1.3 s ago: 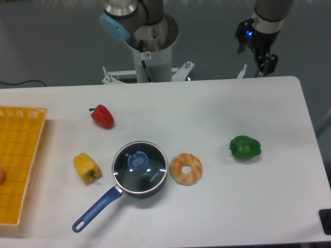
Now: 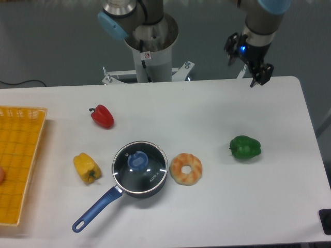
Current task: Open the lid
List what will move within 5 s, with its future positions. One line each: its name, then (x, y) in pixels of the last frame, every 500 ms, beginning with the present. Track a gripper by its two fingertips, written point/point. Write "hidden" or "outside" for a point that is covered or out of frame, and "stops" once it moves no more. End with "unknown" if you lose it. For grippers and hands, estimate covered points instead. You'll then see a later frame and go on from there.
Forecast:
gripper: (251, 84)/(231, 64) (249, 98)/(224, 83) (228, 112)/(199, 104) (213, 115)/(184, 119) (195, 133)/(167, 144) (173, 145)/(144, 155) (160, 155)/(131, 163) (153, 157)/(124, 164) stops

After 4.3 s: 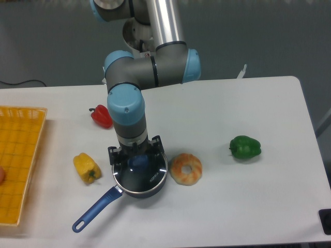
glass lid with blue knob: (140, 167) (140, 167) (140, 167) (140, 167) (141, 168) (141, 168) (142, 168) (146, 166) (154, 162) (170, 156) (186, 150)
gripper: (153, 158)/(124, 165) (152, 159)/(123, 166) (153, 158)/(125, 165) (151, 160)/(128, 165) (150, 161)/(130, 166) (149, 161)/(131, 166) (149, 161)/(132, 166) (151, 157)/(133, 160) (160, 157)/(143, 155) (177, 152)/(160, 148) (194, 148)/(178, 143)

